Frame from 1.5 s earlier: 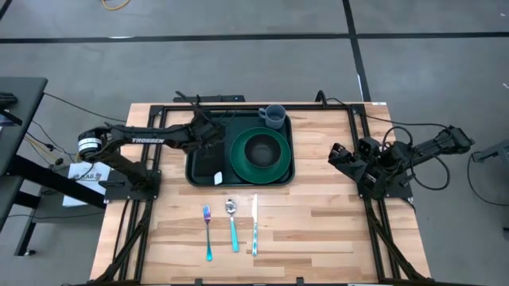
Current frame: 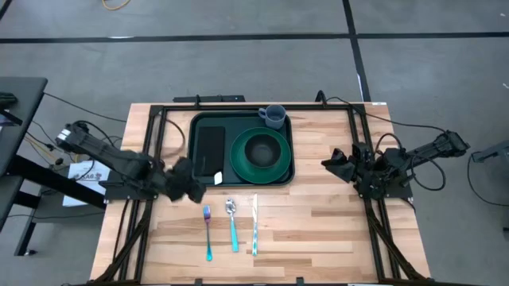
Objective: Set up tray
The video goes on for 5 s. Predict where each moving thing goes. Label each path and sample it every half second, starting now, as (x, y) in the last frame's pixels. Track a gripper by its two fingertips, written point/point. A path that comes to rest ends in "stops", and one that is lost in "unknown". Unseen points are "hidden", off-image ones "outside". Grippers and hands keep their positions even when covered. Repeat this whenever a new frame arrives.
iridescent fork: (208, 232) (208, 232) (208, 232) (208, 232) (208, 232) (208, 232) (209, 229) (212, 226) (201, 186) (191, 153) (197, 147)
robot's left gripper: (203, 188)/(207, 190) (205, 220)/(210, 222) (201, 227)/(206, 229) (203, 222)/(208, 222) (203, 228)/(209, 228) (206, 232)/(212, 232) (208, 232)/(209, 232) (212, 223)/(212, 223) (193, 178)/(193, 178) (192, 150)/(192, 150) (200, 146)/(200, 146)
robot's right gripper: (325, 168)/(321, 164) (324, 180)/(320, 175) (321, 196)/(320, 192) (322, 187)/(322, 182) stops

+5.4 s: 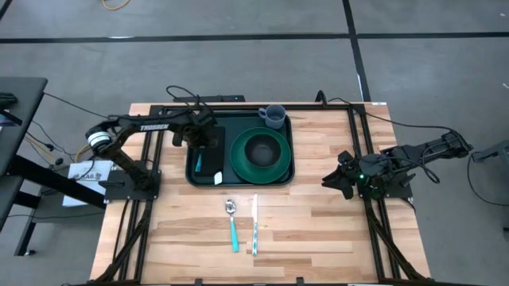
robot's left gripper: (202, 147)/(202, 147) (201, 146)/(202, 146) (202, 147)/(204, 147) (229, 143)/(230, 143) (237, 197)/(238, 197) (241, 215)/(242, 216) (228, 216)/(232, 217) (229, 225)/(236, 225) (230, 227)/(236, 228) (230, 228)/(234, 228) (232, 225)/(233, 225)

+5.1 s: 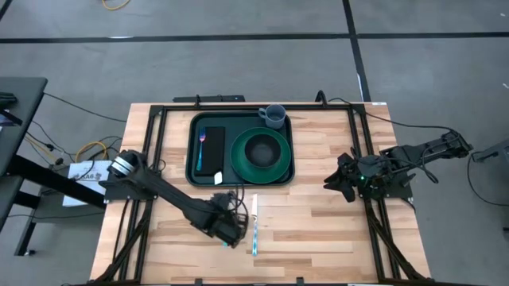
spoon with teal handle: (228, 219) (214, 173) (206, 145) stops
robot's left gripper: (229, 219)/(231, 219) (207, 161)/(208, 161) (210, 139)/(211, 139) (208, 149)/(209, 149) (211, 151)/(212, 151) (210, 150)/(212, 150) (207, 150)/(212, 150) (212, 135)/(217, 136) (242, 178)/(246, 179) (261, 228)/(266, 228) (254, 228)/(259, 229)

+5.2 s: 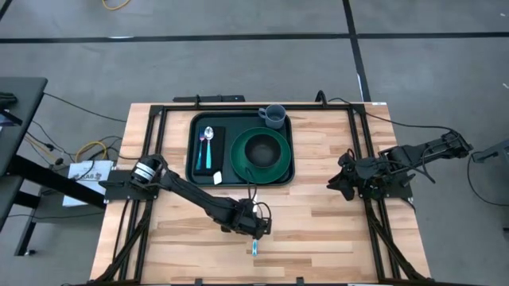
knife with light blue handle: (254, 225) (254, 225) (256, 225) (256, 224) (254, 223) (223, 221) stops
robot's left gripper: (254, 229)/(259, 230) (254, 229)/(259, 229) (255, 230)/(260, 231) (254, 228)/(254, 228) (250, 227)/(250, 227) (226, 203)/(227, 203) (226, 199)/(226, 199) (215, 220)/(220, 221) (217, 231)/(223, 232) (216, 238)/(222, 239) (217, 239)/(218, 240)

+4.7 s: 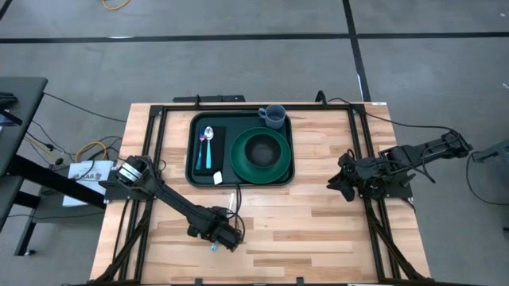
knife with light blue handle: (223, 222) (219, 225) (213, 215) (215, 186) (215, 167) (215, 149) stops
robot's left gripper: (216, 238)/(222, 240) (213, 244)/(214, 244) (210, 231)/(211, 231) (216, 166)/(217, 167) (215, 159)/(216, 159) (216, 158)/(216, 158) (215, 156)/(216, 156) (216, 160)/(218, 160) (216, 162)/(219, 162) (222, 148)/(225, 148) (227, 139)/(230, 139)
robot's right gripper: (327, 187)/(328, 183) (327, 187)/(328, 183) (327, 187)/(328, 183) (328, 188)/(329, 184) (330, 188)/(332, 183) (330, 188)/(332, 184) (330, 188)/(332, 184) (330, 188)/(332, 184) (328, 190)/(327, 184) (336, 179)/(332, 172) (336, 192)/(332, 184)

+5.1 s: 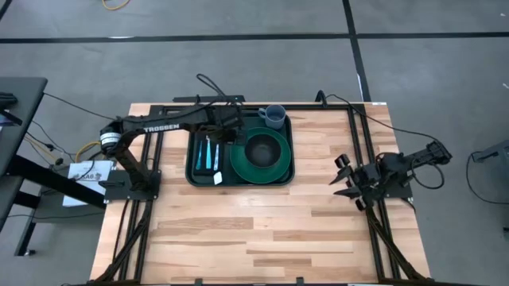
robot's left gripper: (229, 140)/(232, 140) (237, 142)/(240, 144) (242, 147)/(245, 149) (225, 140)/(228, 143) (194, 177)/(194, 181) (182, 176)/(181, 180) (191, 184)/(190, 188) (197, 175)/(196, 178) (201, 160)/(201, 163) (203, 157)/(203, 159) (202, 155)/(203, 158)

